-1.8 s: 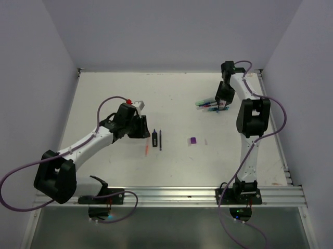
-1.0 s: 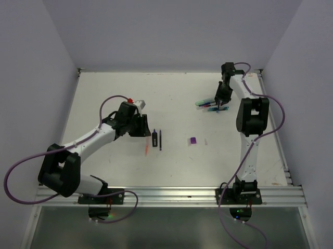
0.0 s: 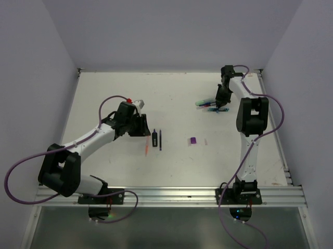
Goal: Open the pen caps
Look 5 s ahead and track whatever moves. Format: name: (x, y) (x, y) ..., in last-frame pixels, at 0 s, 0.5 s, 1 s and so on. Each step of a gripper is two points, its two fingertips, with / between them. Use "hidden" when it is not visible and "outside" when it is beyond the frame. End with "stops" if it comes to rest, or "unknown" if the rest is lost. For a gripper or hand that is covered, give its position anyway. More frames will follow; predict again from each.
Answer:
blue pen: (219, 104) (219, 104) (203, 110) (187, 116) (179, 112) (176, 111) (174, 111) (173, 114) (172, 116) stops
clear pen cap: hidden hidden hidden (185, 107) (180, 102) (177, 101) (175, 102) (175, 104) (174, 107) (174, 108) (175, 110)
robot's left gripper: (144, 134)/(150, 134) (144, 134)/(150, 134) (149, 125)/(155, 125) (168, 120)/(171, 119) (172, 121)/(175, 120) (173, 122)/(176, 120) (173, 121)/(176, 120) (174, 121)/(174, 121) (172, 125)/(172, 125) stops
robot's right gripper: (218, 106)/(219, 107) (218, 106)/(219, 107) (219, 97)/(220, 97) (187, 121)/(188, 121) (177, 114)/(179, 115) (174, 114)/(175, 115) (171, 115)/(172, 116) (171, 115)/(172, 116) (174, 105)/(179, 108) (175, 105)/(179, 108) (173, 108)/(175, 109)

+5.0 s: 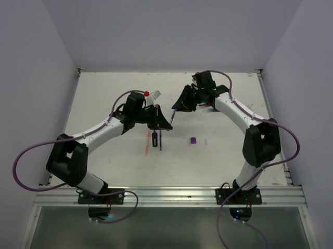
blue pen: (172, 119) (169, 120) (168, 115) (158, 122) (139, 140) (144, 139) (148, 139) stops
clear pen cap: (175, 110) (172, 112) (172, 106) (189, 100) (207, 127) (210, 134) (212, 138) (211, 141) stops
robot's left gripper: (172, 128)/(172, 128) (169, 129)/(169, 129) (166, 123)/(166, 123) (156, 131)/(156, 131) (138, 148)/(138, 148) (144, 146)/(144, 146) (148, 147)/(150, 146) (148, 147)/(151, 146) (147, 147)/(152, 146) (144, 148)/(149, 147) (144, 144)/(150, 143)
robot's right gripper: (173, 108)/(175, 109) (170, 110)/(171, 110) (171, 103)/(171, 103) (189, 97)/(190, 98) (207, 127)/(208, 128) (211, 133)/(213, 133) (212, 137)/(213, 137) (211, 142)/(213, 142) (208, 141)/(212, 142) (205, 117)/(214, 119) (217, 102)/(225, 105)

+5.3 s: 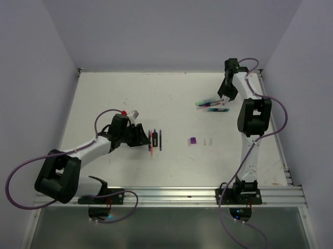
white marker with pink ends: (227, 98) (227, 98) (227, 98) (227, 98) (211, 102) (193, 112) (178, 122) (172, 122) (169, 122) (167, 123) (164, 125)
pink marker cap: hidden hidden hidden hidden hidden (192, 104) (175, 113) (169, 112) (166, 112) (164, 113) (162, 115)
robot's left gripper: (145, 143)/(150, 142) (146, 143)/(151, 141) (146, 142)/(152, 141) (146, 141)/(152, 140) (147, 136)/(153, 135) (155, 125)/(160, 123) (163, 126)/(166, 124) (168, 125)/(171, 121) stops
robot's right gripper: (222, 98)/(229, 101) (224, 96)/(230, 99) (224, 99)/(228, 100) (226, 99)/(227, 100) (230, 97)/(232, 98) (191, 121)/(193, 122) (177, 126)/(179, 126) (172, 124)/(173, 125) (170, 126)/(172, 126) (167, 126)/(169, 127) (167, 128)/(169, 128)

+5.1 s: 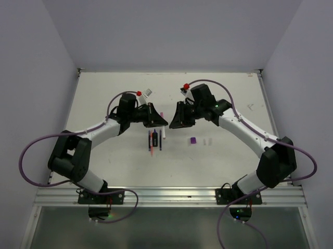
white marker with pink ends: (163, 126) (163, 129) (164, 129) (165, 128) (165, 127) (165, 127) (167, 120) (168, 120) (168, 123) (163, 126) (150, 128)
pink marker cap: (162, 115) (164, 119) (165, 118) (165, 117) (165, 116) (165, 116) (172, 111) (174, 112) (176, 107) (182, 106) (200, 114)
robot's left gripper: (167, 124)/(168, 123) (168, 128)/(168, 128) (169, 126)/(169, 126) (170, 125)/(170, 125) (166, 133)/(167, 133) (166, 132)/(166, 132) (166, 125)/(166, 125) (165, 126)/(165, 126) (165, 126)/(165, 126) (166, 136)/(166, 136) (151, 131)/(151, 131)
robot's right gripper: (170, 126)/(172, 127) (164, 113)/(167, 113) (164, 115)/(167, 116) (163, 116)/(164, 116) (165, 116)/(166, 116) (164, 114)/(164, 114) (173, 108)/(173, 108) (175, 110)/(176, 111) (175, 109)/(175, 109) (184, 92)/(185, 92) (199, 102)/(200, 102)

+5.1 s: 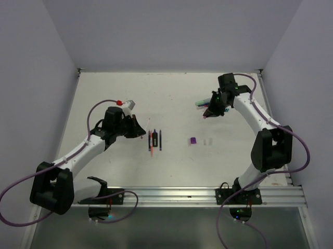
white marker with pink ends: (146, 128) (140, 136) (144, 139) (147, 140) (148, 141) stops
pink marker cap: (205, 116) (218, 130) (218, 141) stops
robot's left gripper: (145, 132)/(145, 132) (139, 140)/(139, 140) (144, 141)/(144, 141) (147, 142)/(148, 142) (147, 144)/(150, 143) (146, 145)/(150, 144) (145, 146)/(150, 145) (142, 146)/(147, 145) (140, 143)/(145, 142) (138, 140)/(143, 139) (138, 140)/(143, 139)
robot's right gripper: (205, 115)/(206, 115) (218, 129)/(219, 129) (217, 140)/(218, 140) (215, 142)/(216, 142) (212, 141)/(217, 142) (210, 128)/(218, 131) (207, 110)/(214, 113) (204, 97)/(210, 100) (205, 98)/(211, 101) (215, 100)/(221, 104) (216, 105)/(222, 109)

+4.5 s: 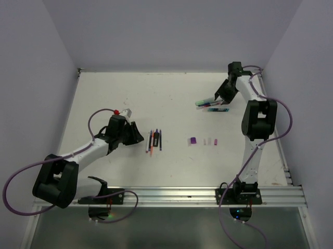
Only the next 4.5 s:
teal pen: (219, 110) (219, 110) (219, 110) (219, 110) (219, 110) (218, 112) (219, 118) (219, 121) (203, 119) (183, 124)
robot's left gripper: (138, 139)/(143, 138) (138, 140)/(143, 139) (138, 140)/(143, 139) (138, 141)/(143, 140) (138, 140)/(143, 139) (139, 141)/(143, 140) (139, 141)/(143, 140) (143, 135)/(147, 134) (155, 131)/(161, 131) (163, 134)/(169, 134)
robot's right gripper: (216, 100)/(221, 104) (216, 105)/(222, 109) (217, 108)/(223, 112) (217, 110)/(223, 113) (217, 109)/(222, 113) (218, 111)/(223, 115) (221, 117)/(222, 117) (221, 124)/(222, 124) (199, 117)/(200, 117) (182, 121)/(183, 122)

